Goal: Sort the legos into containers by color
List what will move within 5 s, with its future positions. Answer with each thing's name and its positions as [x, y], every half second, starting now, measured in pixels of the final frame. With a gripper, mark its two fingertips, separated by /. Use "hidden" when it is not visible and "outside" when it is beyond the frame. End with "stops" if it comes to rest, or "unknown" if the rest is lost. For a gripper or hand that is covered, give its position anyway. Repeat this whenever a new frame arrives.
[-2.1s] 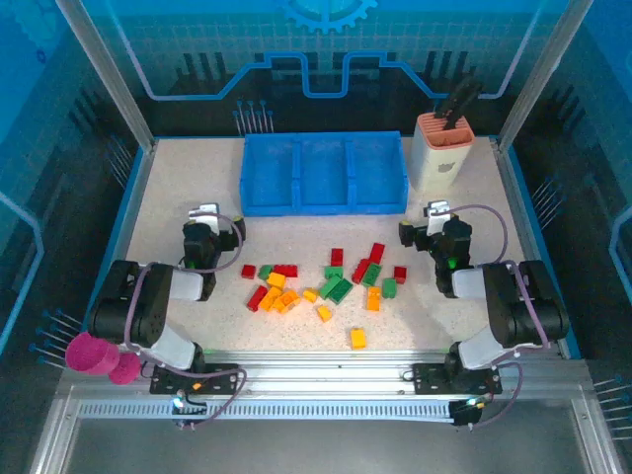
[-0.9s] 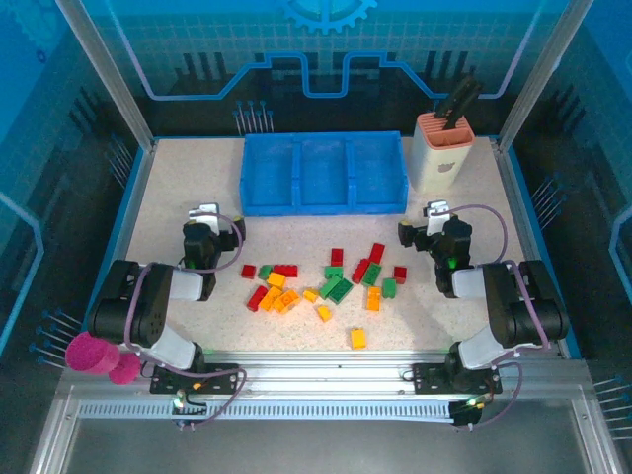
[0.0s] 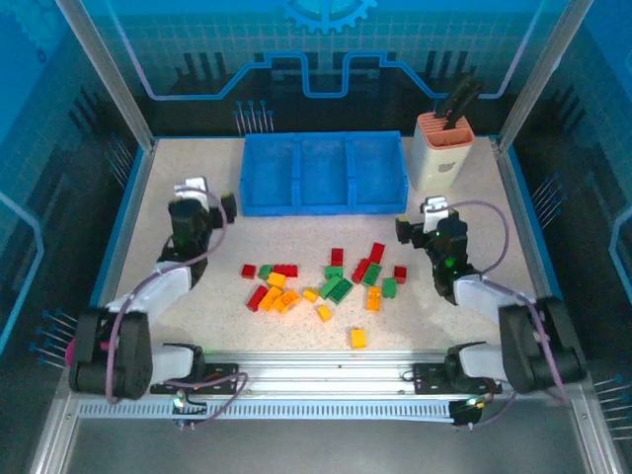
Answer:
small red lego brick: [400, 275] [400, 275] [400, 270] [399, 264] [399, 261] hidden [377, 175] stops
robot's left gripper: [188, 199]/[224, 195] [185, 172]/[225, 173] [204, 184]/[242, 191] [206, 188]/[245, 196] [204, 189]/[242, 198] [199, 189]/[239, 200] [199, 193]/[239, 204] [202, 193]/[240, 205] [205, 192]/[244, 204] [209, 192]/[247, 205] [212, 193]/[250, 206]
robot's right gripper: [405, 217]/[439, 211] [400, 236]/[430, 244] [388, 262]/[412, 269] [393, 271]/[406, 274] [393, 228]/[404, 229] [378, 159]/[387, 158] [372, 173]/[381, 171] [371, 173]/[384, 171] [373, 173]/[394, 169] [381, 258]/[407, 259] [380, 287]/[400, 288]

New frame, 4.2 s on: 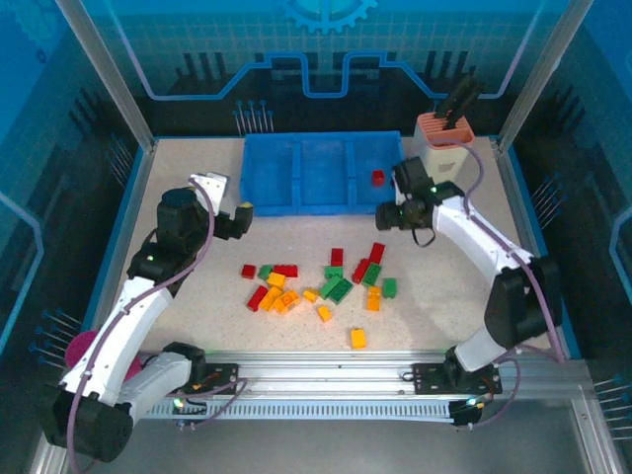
small green lego brick: [389, 287] [389, 287] [389, 287] [389, 287] hidden hidden hidden hidden [314, 193] stops
robot's left gripper: [207, 192]/[245, 204] [210, 192]/[248, 206] [213, 193]/[250, 207] [211, 193]/[249, 204] [213, 204]/[250, 213] [237, 239]/[270, 252] [262, 273]/[288, 296] [271, 283]/[291, 307] [277, 285]/[294, 310] [283, 289]/[295, 309] [283, 297]/[290, 307]
robot's right gripper: [383, 221]/[407, 220] [375, 277]/[401, 278] [384, 289]/[397, 289] [384, 283]/[395, 283] [353, 213]/[363, 211] [309, 173]/[318, 170] [310, 190]/[319, 186] [309, 197]/[322, 191] [308, 191]/[324, 185] [312, 173]/[330, 166] [325, 172]/[343, 165]

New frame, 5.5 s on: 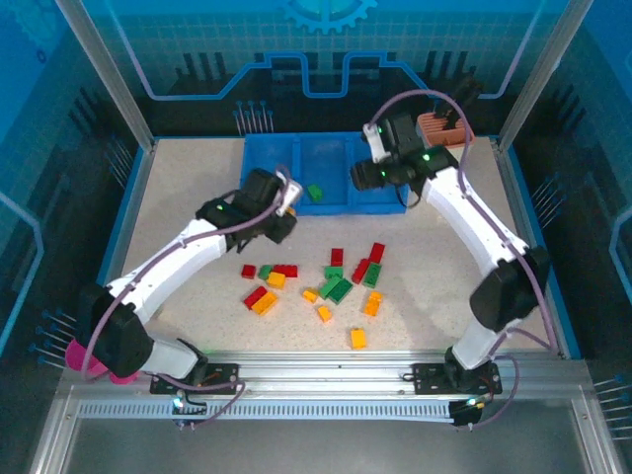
yellow lego brick: [284, 214] hidden hidden [275, 175] stops
long red lego brick: [377, 253] [377, 253] hidden [377, 253] [377, 253] [379, 254] [384, 243] [382, 190] [378, 171] [375, 174] [370, 180]
robot's left gripper: [279, 216]/[289, 222] [265, 163]/[275, 166] [268, 166]/[277, 169] [265, 167]/[279, 171] [260, 169]/[279, 172] [235, 141]/[260, 145] [205, 180]/[234, 182] [206, 204]/[235, 204] [204, 245]/[233, 239] [215, 265]/[242, 258] [219, 270]/[245, 263]
robot's right gripper: [357, 176]/[380, 169] [387, 256]/[410, 255] [386, 260]/[413, 264] [371, 253]/[395, 260] [365, 243]/[387, 249] [373, 248]/[383, 250] [379, 232]/[388, 233] [381, 162]/[390, 162] [369, 160]/[378, 159] [366, 163]/[376, 161] [370, 159]/[384, 158]

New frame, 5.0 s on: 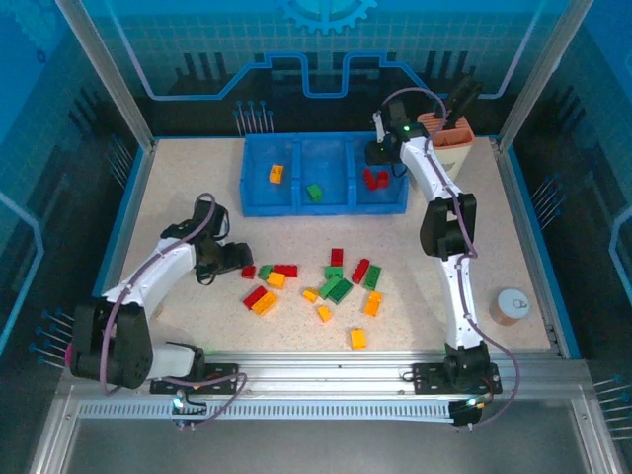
robot's left gripper: [219, 270]/[245, 263] [230, 267]/[256, 263] [238, 269]/[263, 266] [243, 270]/[268, 269] [241, 276]/[260, 275] [246, 275]/[256, 275] [267, 200]/[277, 200] [337, 153]/[347, 154] [366, 169]/[375, 170] [381, 187]/[390, 188] [376, 195]/[390, 197]
robot's right gripper: [370, 159]/[384, 158] [377, 140]/[394, 139] [383, 169]/[400, 167] [385, 192]/[402, 191] [386, 191]/[403, 190] [388, 199]/[405, 198] [388, 245]/[406, 246] [385, 271]/[403, 275] [381, 274]/[399, 278] stops

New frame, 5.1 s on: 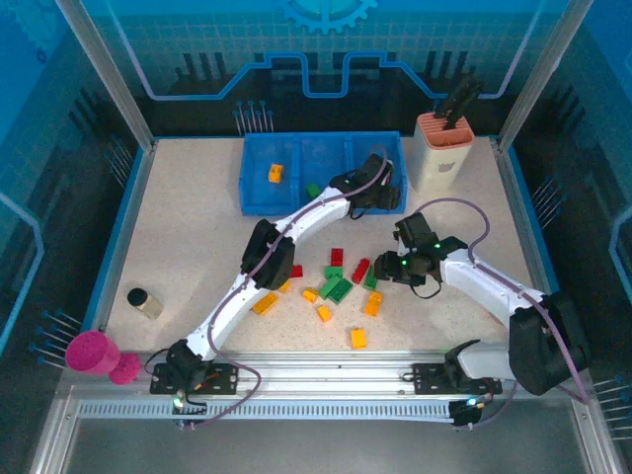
long green lego brick: [371, 277] [371, 277] hidden hidden hidden hidden hidden [328, 191] [336, 193] stops
robot's left gripper: [375, 194]/[392, 198] [377, 187]/[398, 191] [387, 154]/[410, 158] [356, 181]/[379, 188] [260, 215]/[288, 219] [254, 292]/[278, 298] [260, 303]/[283, 310] [257, 301]/[281, 308] [265, 301]/[284, 307] [274, 304]/[282, 306] [267, 242]/[276, 242]
robot's right gripper: [378, 273]/[396, 276] [370, 276]/[386, 279] [365, 280]/[382, 283] [365, 274]/[373, 275] [361, 209]/[369, 208] [325, 188]/[332, 186] [320, 190]/[327, 188] [318, 194]/[330, 189] [321, 191]/[335, 185] [330, 200]/[344, 194] [363, 232]/[381, 227]

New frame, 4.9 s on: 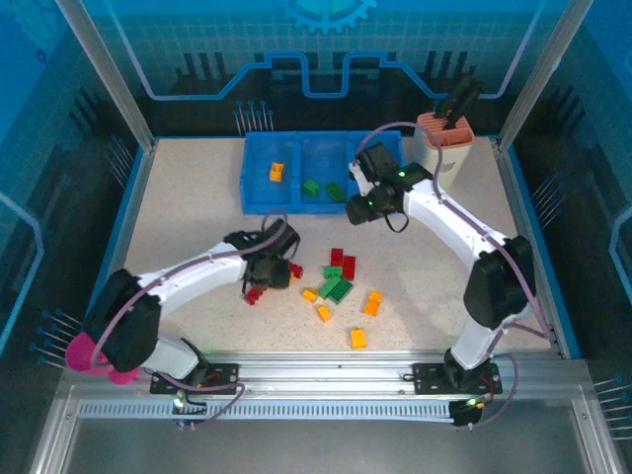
long red lego brick: [349, 268] [349, 268] [349, 268] [349, 268] [349, 268] [349, 268] [355, 265] [381, 221] [385, 184] [380, 181] [378, 188]
robot's left gripper: [272, 280]/[280, 281] [256, 188]/[264, 186] [266, 166]/[273, 166] [268, 182]/[275, 181] [266, 180]/[280, 179] [265, 176]/[282, 174] [260, 168]/[281, 167] [258, 237]/[280, 239] [250, 265]/[271, 267] [253, 266]/[275, 268] [255, 268]/[276, 270]
robot's right gripper: [354, 216]/[371, 210] [376, 259]/[395, 257] [373, 267]/[393, 269] [352, 265]/[372, 268] [345, 267]/[364, 269] [341, 267]/[359, 269] [348, 266]/[358, 266] [379, 215]/[389, 214] [377, 175]/[387, 175] [377, 177]/[387, 177] [373, 184]/[386, 183]

